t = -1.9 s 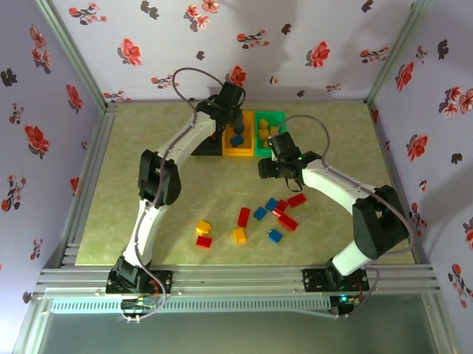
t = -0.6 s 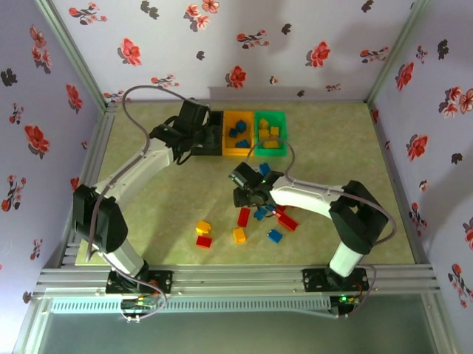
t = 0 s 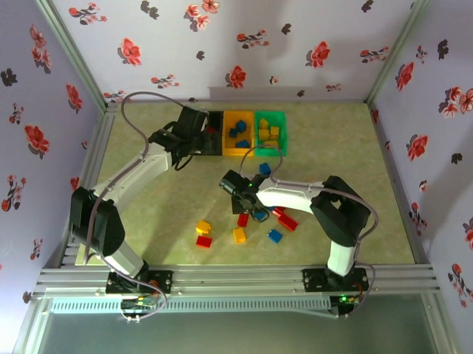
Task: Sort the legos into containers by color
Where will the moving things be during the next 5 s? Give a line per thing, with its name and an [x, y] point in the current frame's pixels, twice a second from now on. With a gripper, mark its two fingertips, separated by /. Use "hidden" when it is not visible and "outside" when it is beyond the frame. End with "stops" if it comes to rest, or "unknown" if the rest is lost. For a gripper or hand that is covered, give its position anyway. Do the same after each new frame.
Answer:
long red lego brick: [243, 217] [243, 217] [242, 212] [237, 190] [232, 168] [226, 144] [211, 126] [202, 139] [208, 142] stops
robot's left gripper: [196, 140]/[214, 140] [195, 140]/[213, 141] [195, 141]/[213, 142] [193, 140]/[212, 141] [188, 139]/[207, 139] [180, 145]/[199, 144] [177, 149]/[197, 149] [177, 157]/[198, 156] [190, 189]/[212, 188] [194, 221]/[216, 221] [196, 222]/[217, 224]
robot's right gripper: [240, 207]/[253, 206] [239, 210]/[252, 209] [238, 212]/[250, 211] [238, 211]/[246, 210] [233, 183]/[240, 182] [220, 137]/[227, 136] [205, 115]/[211, 114] [195, 111]/[210, 109] [217, 112]/[234, 109] [233, 140]/[251, 136] [235, 138]/[253, 135]

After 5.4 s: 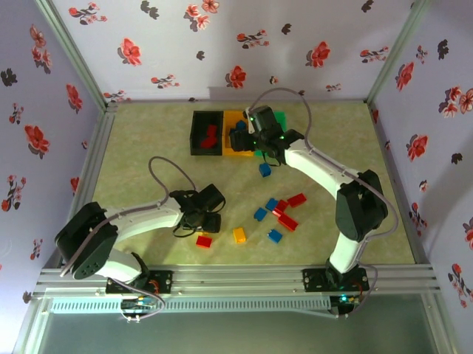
yellow lego brick: [203, 228] [203, 228] hidden hidden hidden [264, 134] [264, 138] [264, 138] [264, 139] hidden hidden
robot's left gripper: [197, 224]/[215, 225] [201, 225]/[213, 226] [208, 209]/[219, 210] [235, 144]/[245, 145] [261, 118]/[270, 119] [259, 122]/[274, 123] [236, 112]/[254, 115] [203, 145]/[222, 147] [194, 146]/[214, 148] stops
robot's right gripper: [236, 140]/[255, 137] [237, 140]/[256, 137] [249, 136]/[268, 134] [276, 139]/[296, 139] [289, 150]/[310, 152] [290, 153]/[310, 155] [275, 161]/[295, 162] [267, 162]/[285, 161] [261, 167]/[277, 166] [258, 170]/[268, 168] [259, 166]/[266, 164]

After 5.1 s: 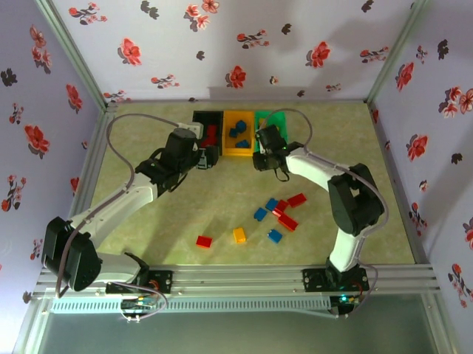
yellow lego brick: [239, 235] [239, 235] [239, 235] [239, 235] [239, 235] [240, 233] [242, 204] [245, 167] hidden [273, 132] [274, 136]
robot's left gripper: [193, 148]/[213, 149] [192, 154]/[211, 155] [201, 180]/[220, 179] [217, 219]/[239, 218] [232, 233]/[252, 233] [235, 235]/[250, 236] [239, 213]/[247, 213] [250, 146]/[258, 146] [263, 122]/[272, 123] [266, 122]/[281, 124] [256, 110]/[273, 112]
robot's right gripper: [258, 162]/[265, 160] [243, 134]/[250, 132] [237, 130]/[251, 127] [262, 131]/[278, 130] [266, 139]/[283, 138] [269, 144]/[286, 142] [277, 148]/[294, 148] [292, 159]/[309, 161] [292, 176]/[309, 181] [288, 184]/[306, 189] [290, 189]/[308, 196]

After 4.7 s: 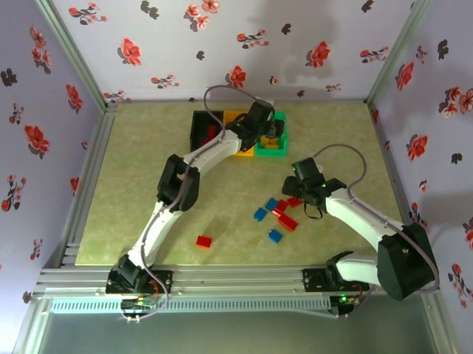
long red lego brick: [296, 200] [296, 200] [296, 200] hidden hidden hidden hidden [212, 123] [205, 137] stops
robot's left gripper: [263, 123]/[278, 125] [247, 109]/[265, 112] [224, 145]/[242, 147] [221, 155]/[240, 158] [207, 174]/[225, 178] [190, 187]/[210, 189] [183, 197]/[203, 198] [179, 203]/[200, 204] [186, 218]/[208, 220] [193, 234]/[216, 237] [197, 241]/[216, 244]
robot's right gripper: [289, 187]/[307, 193] [291, 193]/[308, 201] [290, 192]/[305, 202] [291, 196]/[300, 201] [284, 178]/[290, 181] [251, 138]/[257, 139] [222, 125]/[228, 124] [206, 121]/[214, 119] [208, 124]/[221, 121] [228, 132]/[244, 129] [235, 136]/[251, 133]

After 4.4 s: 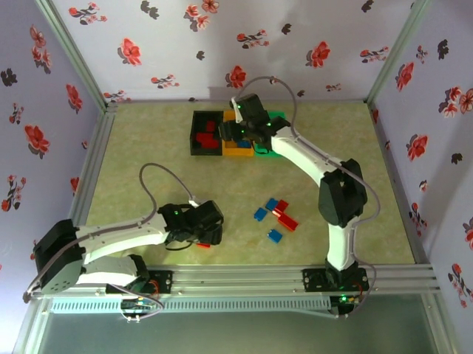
short red lego brick: [204, 242] hidden hidden hidden hidden [204, 130] [202, 128] [201, 126] hidden hidden hidden
robot's left gripper: [193, 232]/[216, 234] [195, 241]/[215, 244] [204, 240]/[217, 242] [209, 195]/[221, 196] [208, 139]/[220, 140] [200, 115]/[213, 115] [196, 116]/[214, 117] [193, 110]/[214, 111] [193, 120]/[215, 121] [191, 121]/[213, 122] [189, 122]/[211, 123]
robot's right gripper: [225, 130]/[240, 127] [234, 136]/[250, 133] [240, 135]/[256, 133] [262, 136]/[279, 136] [275, 153]/[293, 154] [275, 162]/[293, 162] [277, 185]/[295, 184] [278, 208]/[296, 206] [280, 221]/[297, 220] [282, 224]/[298, 222] [288, 221]/[295, 220]

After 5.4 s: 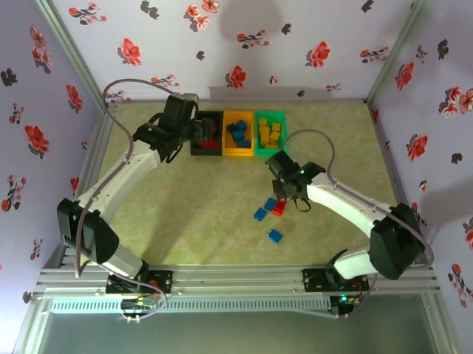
long red lego brick: hidden hidden [217, 118] [216, 121] [215, 125] [214, 128] [214, 128] [214, 128] hidden hidden hidden
robot's left gripper: [184, 124]/[207, 126] [176, 138]/[199, 138] [169, 145]/[192, 144] [169, 147]/[193, 146] [200, 165]/[222, 169] [232, 196]/[251, 204] [253, 204]/[268, 213] [254, 212]/[266, 219] [256, 213]/[265, 218] [251, 187]/[259, 191] [237, 127]/[246, 129]
robot's right gripper: [284, 191]/[290, 190] [244, 135]/[249, 134] [214, 121]/[219, 120] [204, 117]/[218, 115] [239, 125]/[255, 124] [275, 137]/[292, 138] [286, 139]/[302, 141] [286, 140]/[303, 142] [288, 140]/[304, 143] [290, 145]/[307, 148] [291, 153]/[307, 155]

